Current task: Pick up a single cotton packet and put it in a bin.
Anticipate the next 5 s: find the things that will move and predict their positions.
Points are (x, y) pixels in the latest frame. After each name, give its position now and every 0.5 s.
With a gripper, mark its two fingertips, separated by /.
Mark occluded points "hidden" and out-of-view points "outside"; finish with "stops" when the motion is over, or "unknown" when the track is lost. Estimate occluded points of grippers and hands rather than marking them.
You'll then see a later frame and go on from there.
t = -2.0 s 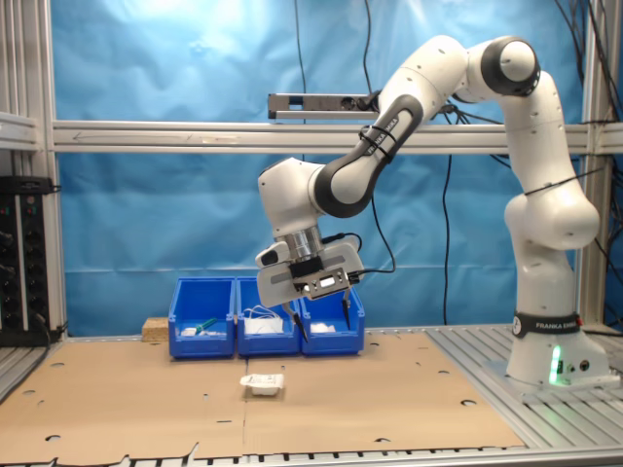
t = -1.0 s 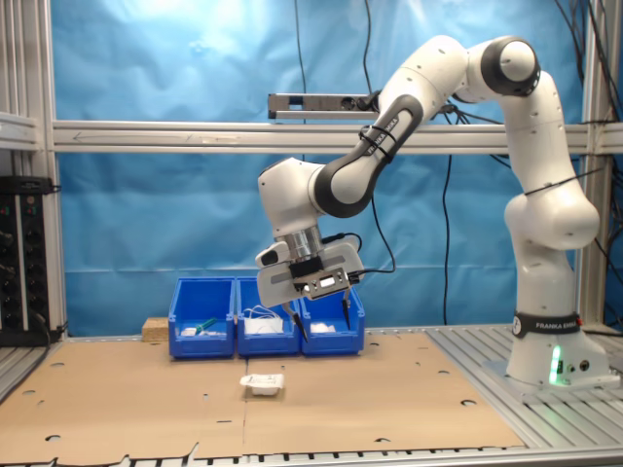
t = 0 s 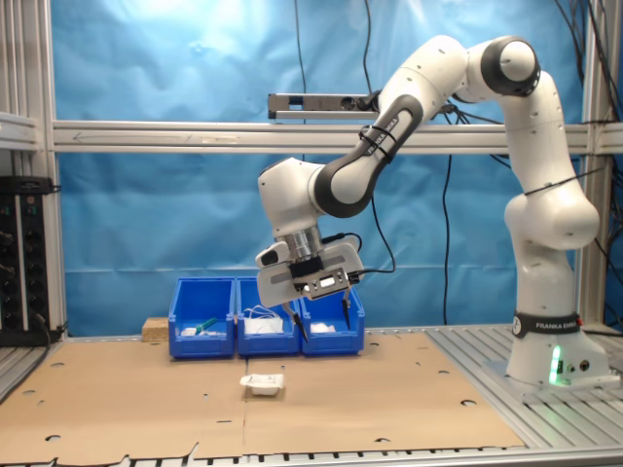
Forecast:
robot gripper: (308, 341)/(349, 330) (308, 341)/(349, 330) (308, 341)/(349, 330) (308, 341)/(349, 330) (307, 341)/(349, 330) (292, 339)/(335, 330) (274, 341)/(317, 336) (259, 353)/(301, 349) (248, 369)/(289, 365) (246, 377)/(286, 373) (246, 384)/(287, 379)

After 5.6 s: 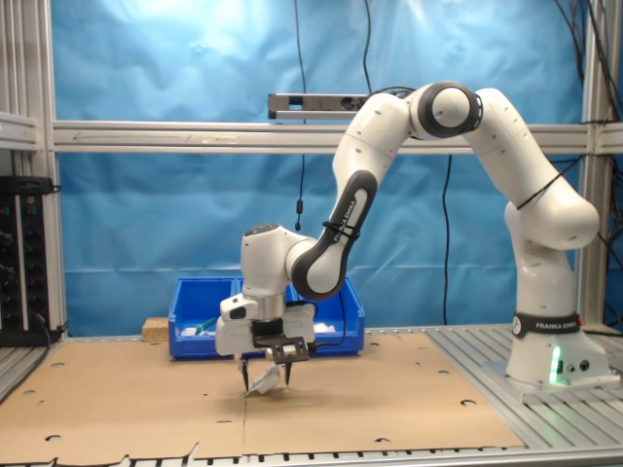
white cotton packet: (266, 380) (266, 380) (266, 380) (266, 380) (266, 380) (266, 380) (267, 379) (266, 377) (266, 377) (266, 377) (265, 365)
robot gripper: (247, 392)/(287, 386) (247, 392)/(287, 386) (247, 392)/(286, 386) (246, 392)/(286, 386) (246, 392)/(286, 386) (246, 392)/(286, 386) (255, 391)/(278, 387) (263, 390)/(270, 388) (263, 390)/(270, 388) (263, 390)/(270, 388) (262, 379)/(268, 377)

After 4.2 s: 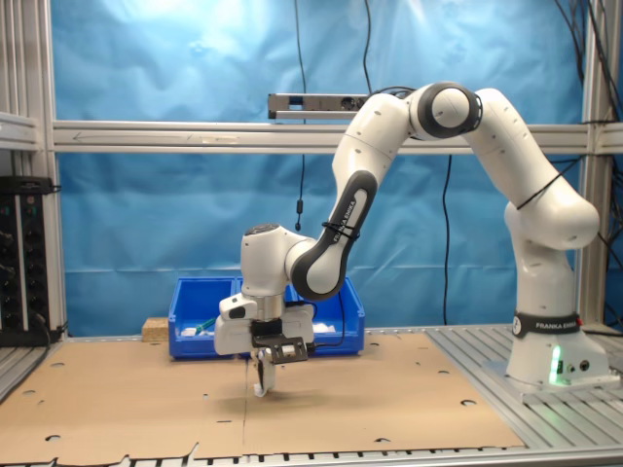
white cotton packet: (266, 377) (266, 377) (265, 357) (282, 333) (298, 310) (306, 289) (313, 270) (322, 262) stops
robot gripper: (263, 390)/(270, 388) (263, 390)/(270, 388) (261, 372)/(268, 370) (278, 346)/(284, 344) (295, 323)/(301, 320) (304, 302)/(310, 299) (311, 281)/(317, 279) (320, 273)/(325, 271) stops

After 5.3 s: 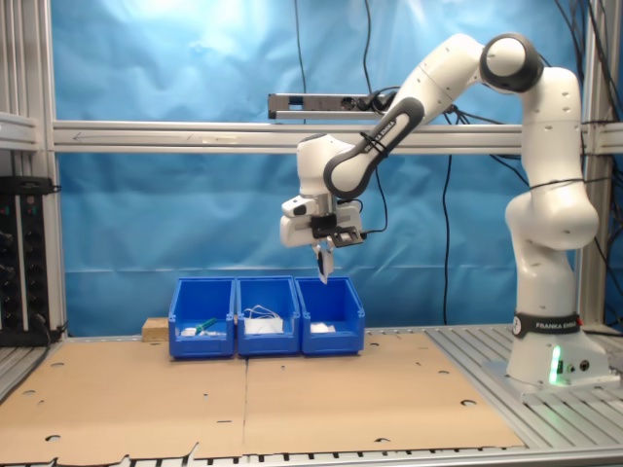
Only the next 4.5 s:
white cotton packet: (325, 263) (325, 263) (325, 263) (326, 274) (331, 331) stops
robot gripper: (322, 273)/(328, 271) (322, 273)/(328, 271) (322, 273)/(328, 271) (321, 274)/(330, 271) (312, 275)/(339, 270) stops

